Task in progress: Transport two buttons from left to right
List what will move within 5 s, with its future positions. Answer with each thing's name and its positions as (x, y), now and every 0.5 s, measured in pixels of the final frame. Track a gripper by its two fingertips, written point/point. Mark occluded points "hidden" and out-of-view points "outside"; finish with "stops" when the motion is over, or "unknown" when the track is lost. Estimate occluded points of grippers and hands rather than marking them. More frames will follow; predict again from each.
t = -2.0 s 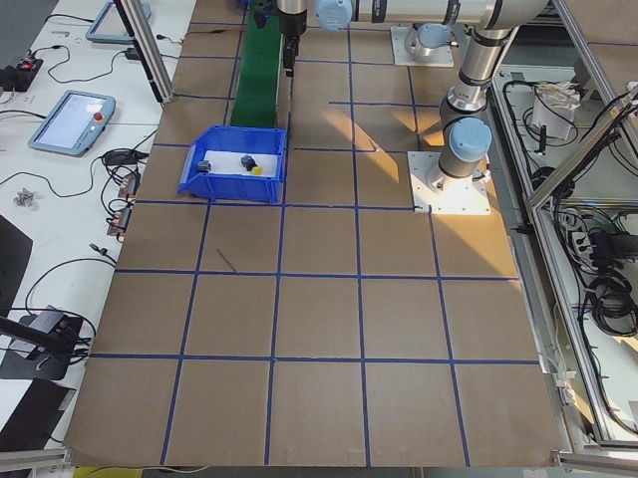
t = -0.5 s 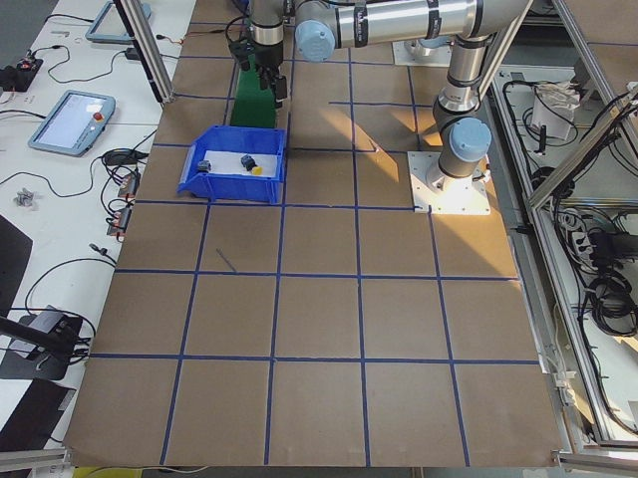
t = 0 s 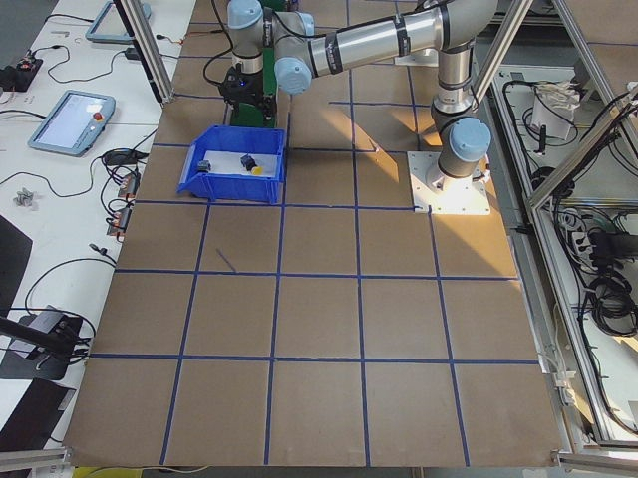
yellow push button: (251, 164) (251, 164) (251, 164) (250, 164) (247, 164) (245, 163) (241, 131) (241, 108) (246, 104) (251, 99) (252, 101)
robot's left gripper: (265, 125)/(239, 117) (256, 140)/(228, 139) (252, 156)/(226, 159) (256, 163)/(231, 167) (249, 166)/(236, 167) (246, 156)/(234, 158) (242, 129)/(229, 127) (251, 104)/(241, 97) (259, 100)/(255, 91) (259, 105)/(259, 96) (256, 107)/(257, 99)

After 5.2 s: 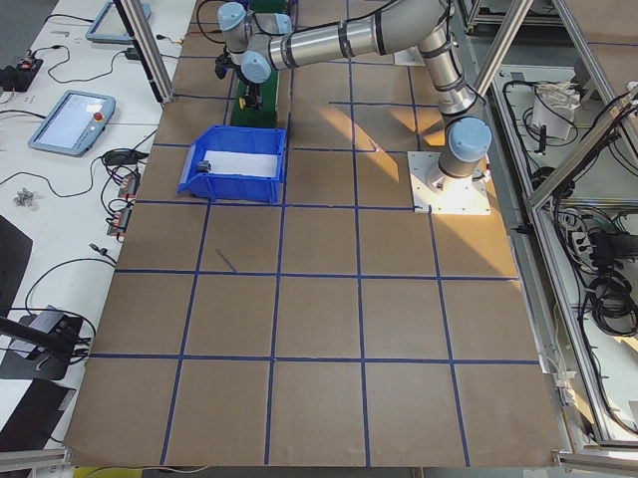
yellow push button: (251, 103) (254, 103) (256, 103) (258, 104) hidden hidden hidden hidden hidden (260, 91) (260, 88)
robot's left gripper: (256, 110)/(258, 101) (260, 112)/(262, 104) (258, 113)/(261, 96) (253, 102)/(252, 83) (245, 113)/(229, 96) (235, 141)/(210, 130) (230, 155)/(202, 151) (221, 161)/(192, 160) (217, 169)/(190, 168) (219, 174)/(192, 173) (221, 177)/(195, 177)

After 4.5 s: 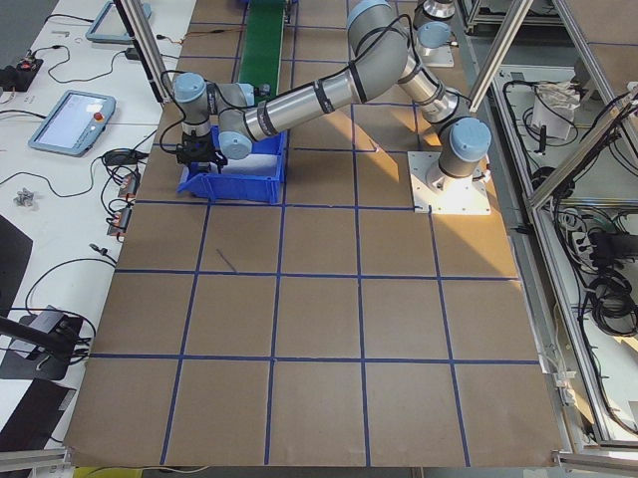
red push button: (203, 168) (203, 168) (203, 168) (203, 168) (208, 158) (218, 135) (231, 109) (243, 100) (254, 97) (258, 98) (258, 103)
robot's left gripper: (219, 174)/(192, 173) (221, 177)/(195, 177) (225, 178)/(199, 178) (223, 180)/(206, 180) (221, 174)/(209, 174) (226, 148)/(213, 147) (239, 118)/(227, 116) (250, 108)/(240, 104) (254, 107)/(251, 100) (253, 110)/(255, 102) (252, 112)/(257, 104)

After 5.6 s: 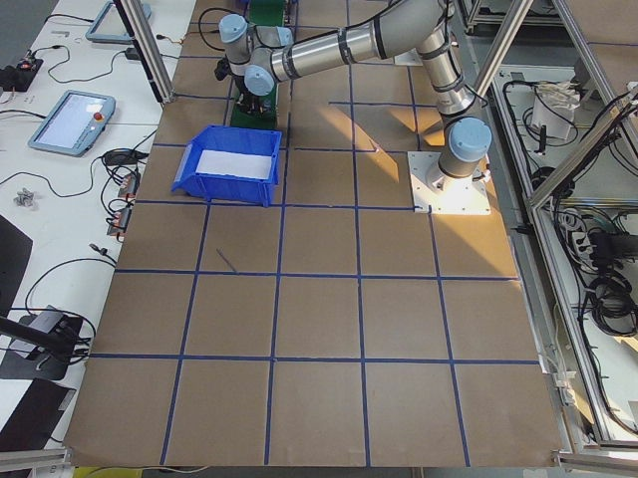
yellow push button: hidden hidden hidden (262, 59) (262, 57) (263, 55) (263, 53) (264, 51) (264, 49) stops
red push button: (258, 108) (260, 106) (261, 105) (262, 103) (262, 101) (262, 98) (262, 95) (263, 93) (263, 91) stops
robot's left gripper: (252, 116)/(257, 109) (249, 116)/(254, 108) (247, 113)/(258, 96) (258, 90)/(266, 72) (296, 88)/(297, 69) (316, 91)/(315, 71) (317, 87)/(316, 67) (316, 87)/(314, 67) (303, 81)/(302, 61) stops

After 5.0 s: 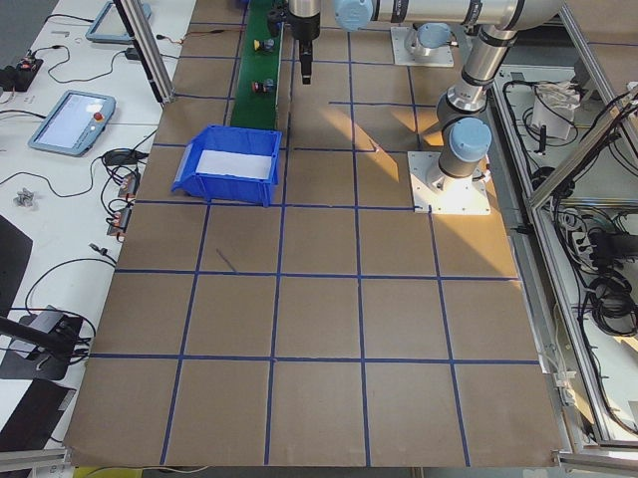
yellow push button: (264, 45) (265, 43) (265, 40) (265, 38) (265, 36) (265, 35) (265, 33) (265, 30) (265, 27) stops
red push button: (263, 86) (264, 83) (264, 81) (264, 79) (264, 76) (264, 74) (264, 71) (264, 69) (265, 67) stops
robot's right gripper: outside outside outside outside (278, 3)/outside (274, 12)/outside (269, 17)/(269, 4) (267, 22)/(268, 10) (267, 33)/(267, 21) (269, 33)/(269, 27) (268, 16)/(268, 10)

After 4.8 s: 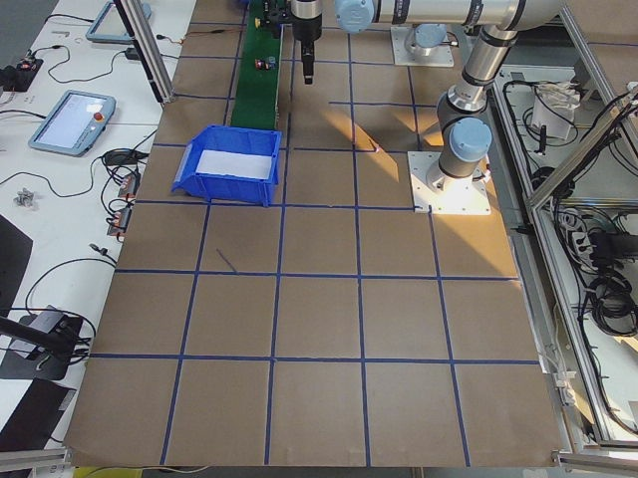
red push button: (265, 64) (265, 62) (265, 60) (265, 58) (266, 56) (266, 54) (266, 52) (267, 49) (267, 47) stops
robot's right gripper: (268, 28)/(268, 23) outside outside outside outside outside outside outside outside (265, 6)/outside (267, 20)/(268, 9)

